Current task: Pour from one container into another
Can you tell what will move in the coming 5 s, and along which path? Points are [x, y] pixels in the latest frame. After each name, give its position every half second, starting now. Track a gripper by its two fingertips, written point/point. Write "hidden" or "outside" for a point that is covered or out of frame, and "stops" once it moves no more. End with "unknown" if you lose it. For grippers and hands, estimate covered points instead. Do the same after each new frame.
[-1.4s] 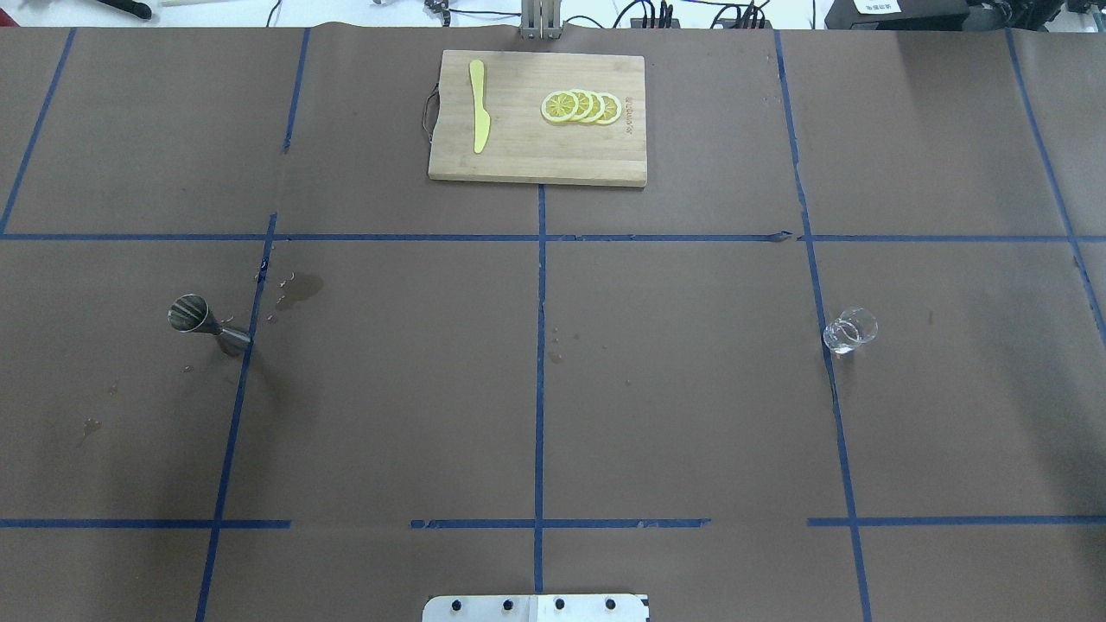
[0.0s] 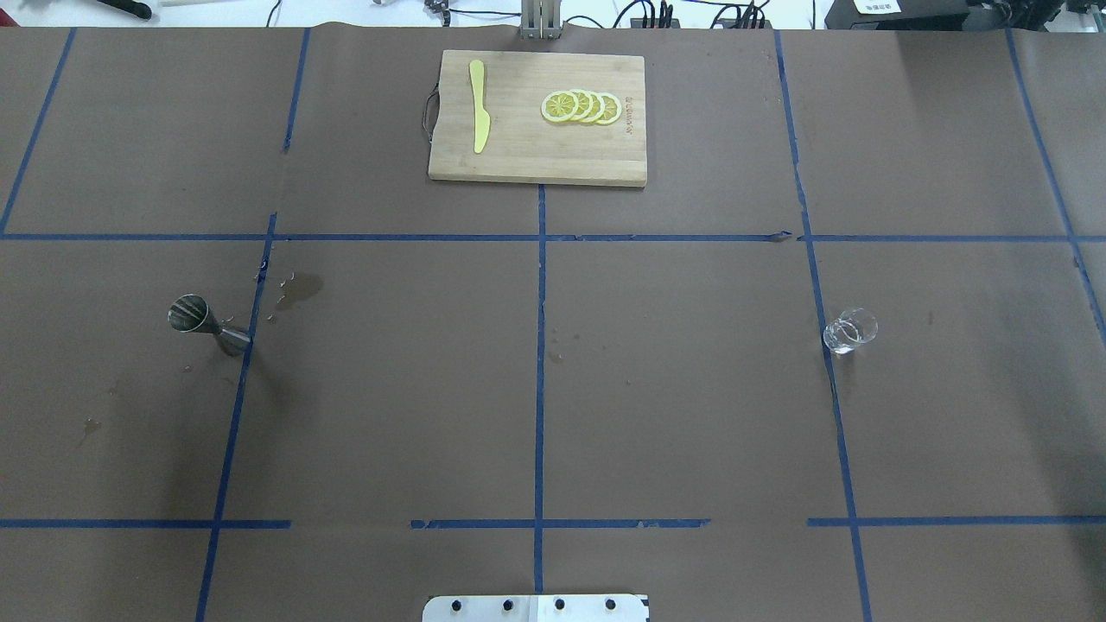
robot's left gripper: outside [15, 244]/[71, 263] [64, 253]/[131, 266] [100, 286]/[173, 297] [125, 308]/[200, 318] [153, 314]/[223, 318] [166, 316]/[235, 319] [176, 316]/[239, 320] [181, 318]/[240, 321] [190, 319]/[245, 321] [197, 318]/[239, 319]

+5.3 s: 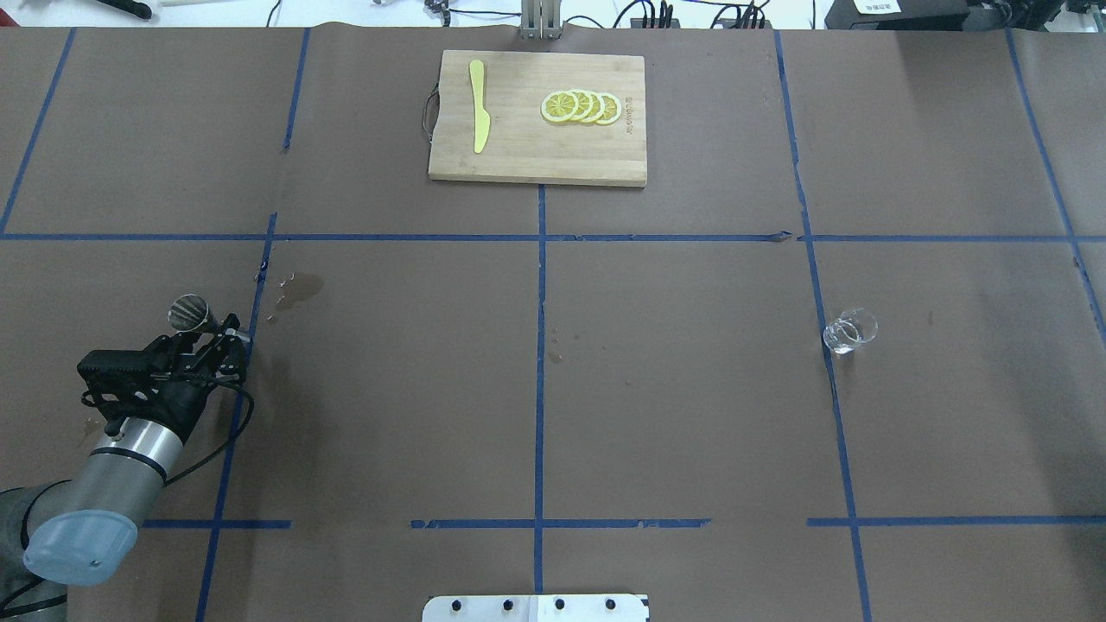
steel jigger: [211, 325] [212, 315] [214, 305] [287, 294] [401, 293] [460, 297] [464, 289] stops
robot's left gripper: [204, 318]/[238, 319] [212, 316]/[226, 317] [213, 303]/[228, 304] [275, 283]/[291, 287] [419, 285]/[434, 290] [462, 296]/[476, 301] [464, 286]/[478, 292] stops
robot's right gripper: outside outside outside outside [1027, 329]/[1073, 306] [886, 355]/[939, 342] [843, 373]/[901, 363] [841, 377]/[905, 370] [824, 373]/[888, 367] [816, 369]/[878, 364] [806, 345]/[868, 341]

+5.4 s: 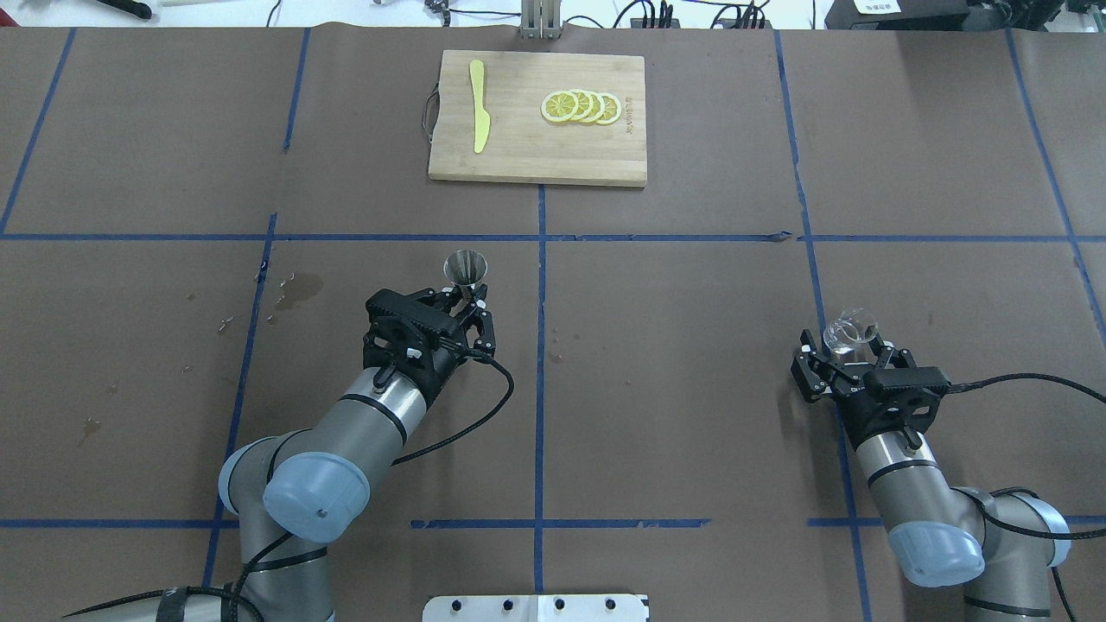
steel jigger: [468, 285] [470, 284] [474, 292] [478, 301] [483, 310] [486, 334] [508, 340] [540, 343] [557, 338] stops
clear glass measuring cup: [850, 330] [850, 330] [832, 310] [811, 288] [790, 265] [720, 264] [670, 277] [629, 290] [605, 295] [594, 296] [593, 297]
robot's left gripper: [470, 284]/[484, 290] [471, 283]/[486, 289] [471, 282]/[486, 288] [471, 284]/[485, 291] [487, 309]/[500, 317] [491, 333]/[504, 341] [527, 342]/[540, 350] [553, 341]/[566, 350] [562, 332]/[575, 342] stops
robot's right gripper: [804, 331]/[865, 328] [812, 327]/[859, 324] [816, 310]/[850, 306] [797, 274]/[834, 267] [751, 258]/[790, 247] [677, 265]/[718, 252] [626, 282]/[667, 264] [597, 294]/[638, 274] [585, 299]/[625, 278] stops

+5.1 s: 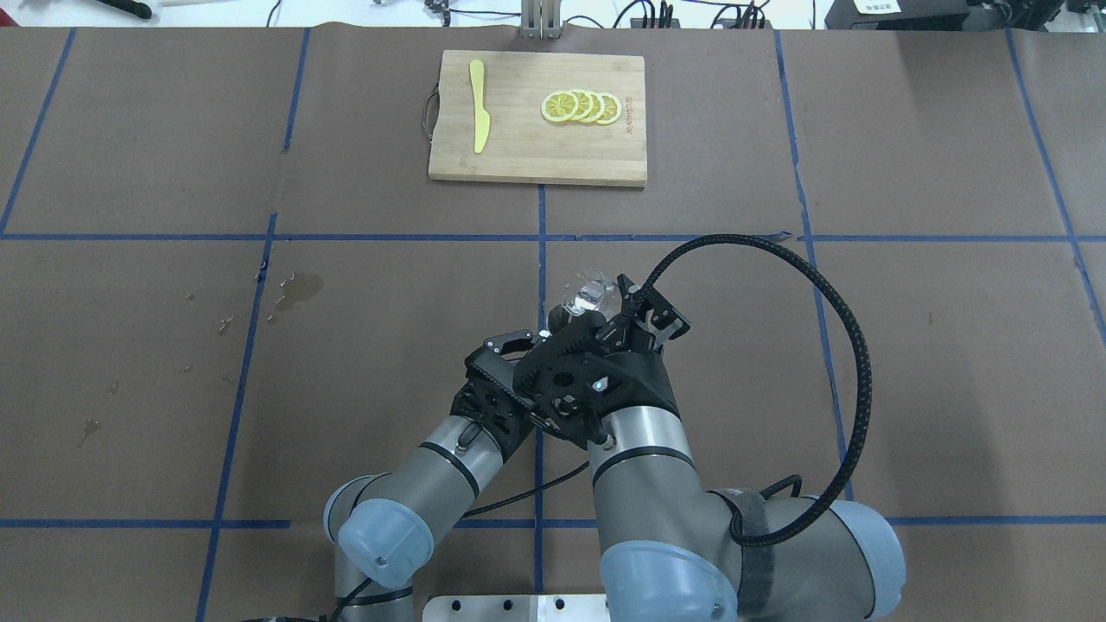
clear glass measuring cup: [593, 297] [596, 297] [599, 297] [604, 293] [608, 288] [609, 283] stops
robot's right gripper: [585, 304]/[619, 278] [592, 305]/[623, 276] [602, 304]/[630, 273] [607, 299]/[632, 266] [609, 292]/[631, 258] [613, 286]/[632, 250] stops

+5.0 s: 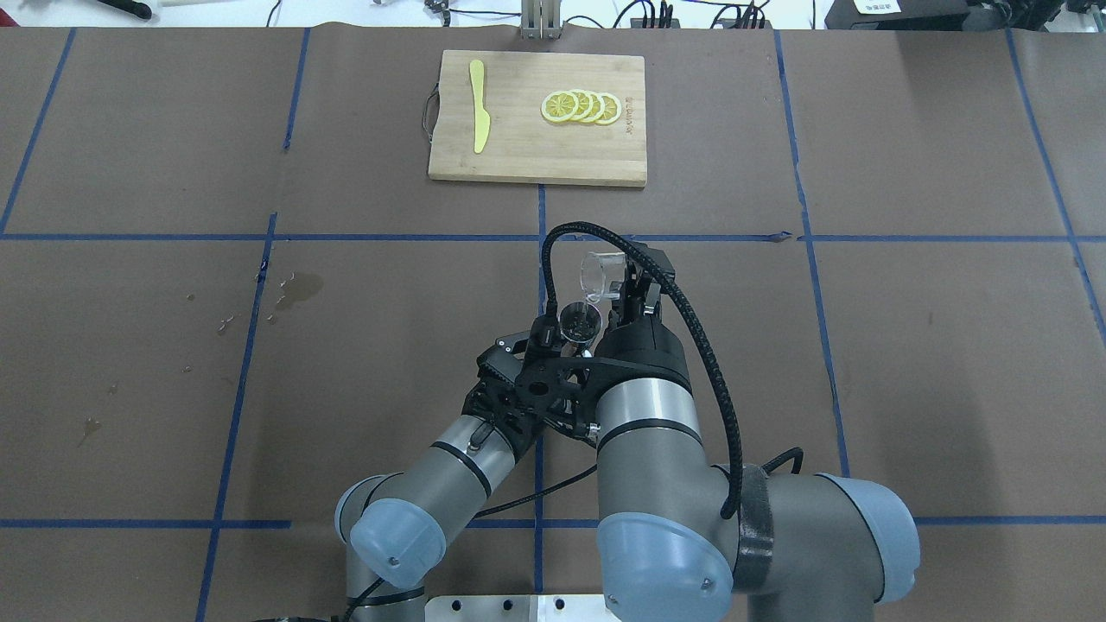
steel jigger: [577, 333] [580, 333] [585, 333] hidden hidden hidden hidden [442, 315] [341, 305] [190, 319] [96, 329]
clear glass measuring cup: [608, 278] [608, 277] [610, 275] [612, 272] [614, 269] [616, 266] [652, 271] [710, 285] [768, 305] [793, 313] [798, 314]
robot's left gripper: [580, 328]/[593, 338] [583, 328]/[596, 338] [587, 328]/[600, 338] [588, 328]/[601, 338] [588, 328]/[601, 337] [588, 326]/[601, 336] [544, 316]/[558, 325] [447, 301]/[461, 309] [327, 284]/[343, 291] [154, 312]/[169, 318] [91, 322]/[106, 326]
robot's right gripper: [619, 279]/[631, 242] [622, 277]/[632, 240] [624, 276]/[632, 239] [626, 272]/[633, 235] [624, 268]/[633, 231] [615, 265]/[636, 229] [648, 275]/[687, 249] [677, 294]/[721, 280] [746, 311]/[788, 303] [765, 316]/[806, 308] [766, 314]/[807, 307]

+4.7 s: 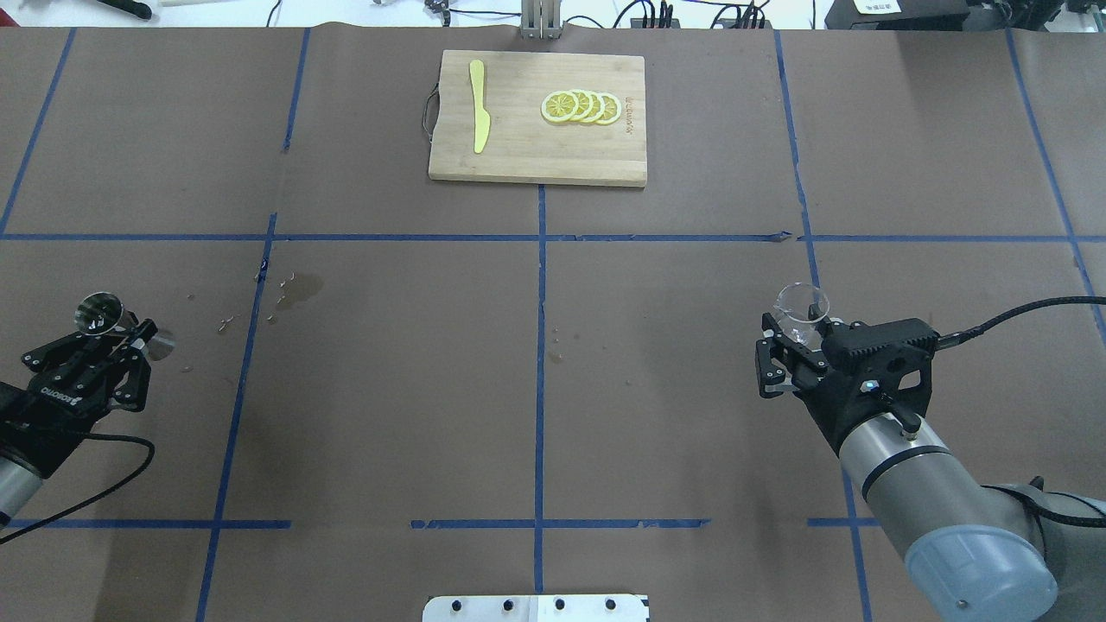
steel jigger: [128, 327] [78, 331] [87, 342] [98, 351] [101, 355] [104, 360] stops
robot's left gripper: [124, 321]/[139, 326] [81, 321]/[96, 324] [96, 330]/[111, 333] [106, 340]/[121, 343] [109, 345]/[123, 348] [111, 351]/[126, 354] [115, 353]/[130, 356] [116, 353]/[131, 357] [94, 353]/[145, 365] [94, 354]/[146, 365] [92, 366]/[146, 381]

